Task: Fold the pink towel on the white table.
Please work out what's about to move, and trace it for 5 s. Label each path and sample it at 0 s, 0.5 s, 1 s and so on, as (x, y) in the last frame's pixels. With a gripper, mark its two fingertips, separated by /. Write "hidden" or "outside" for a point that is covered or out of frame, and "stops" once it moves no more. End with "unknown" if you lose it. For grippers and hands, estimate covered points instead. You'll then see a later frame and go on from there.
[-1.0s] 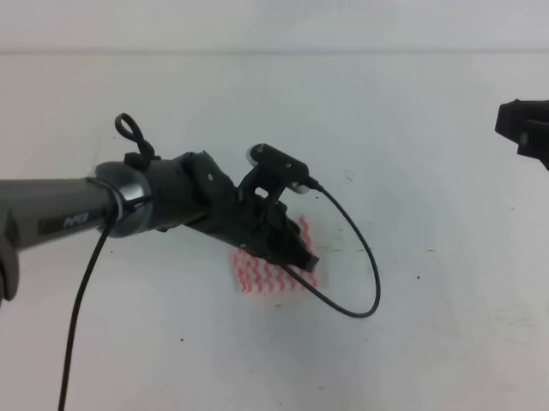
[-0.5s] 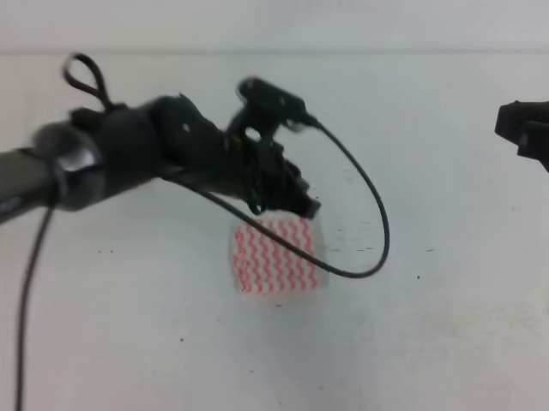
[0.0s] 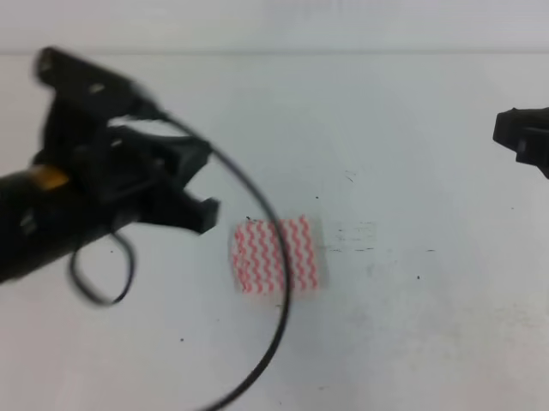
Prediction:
robot's left gripper: (192, 148)/(193, 148) (57, 257)/(57, 257) (32, 346)/(32, 346) (50, 373)/(50, 373) (51, 374)/(51, 374) (52, 375)/(52, 375) (55, 378)/(55, 378) (5, 358)/(5, 358) outside outside outside
robot's right gripper: (504, 128)/(504, 128) outside outside outside outside outside outside outside stops

